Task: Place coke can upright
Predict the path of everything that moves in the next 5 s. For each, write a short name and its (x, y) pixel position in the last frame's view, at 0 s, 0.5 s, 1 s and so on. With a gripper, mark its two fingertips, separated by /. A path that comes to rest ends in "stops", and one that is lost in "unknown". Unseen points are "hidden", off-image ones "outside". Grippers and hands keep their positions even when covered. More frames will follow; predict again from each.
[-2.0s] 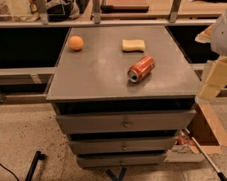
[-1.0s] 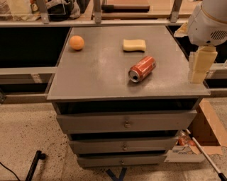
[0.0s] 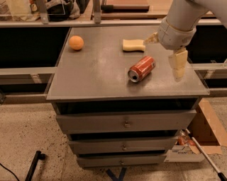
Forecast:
red coke can: (142, 69) (142, 69) (142, 69) (142, 69) (142, 69) (143, 70) (146, 74) (142, 66) (138, 59) (137, 51) (134, 49)
robot gripper: (144, 43)/(178, 80) (133, 48)/(169, 81) (125, 52)/(161, 82) (123, 55)/(158, 83) (122, 58)/(157, 86) (127, 66)/(154, 88) (131, 71)/(152, 87) (128, 63)/(145, 79) (124, 54)/(138, 72) (124, 44)/(135, 64) (123, 42)/(132, 62)

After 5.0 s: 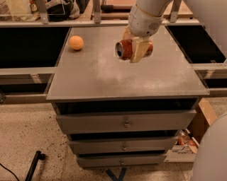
red coke can: (134, 49) (133, 53) (135, 54) (135, 55) (137, 57) (139, 60) (139, 64) (138, 66) stops
robot gripper: (123, 42)/(132, 62) (122, 45)/(130, 64) (125, 45)/(130, 65) (127, 45)/(130, 64) (130, 47)/(131, 65) (133, 50)/(131, 67) (136, 54)/(132, 69) (135, 57)/(130, 71) (134, 58)/(129, 71) (141, 54)/(134, 74) (148, 51)/(140, 78)

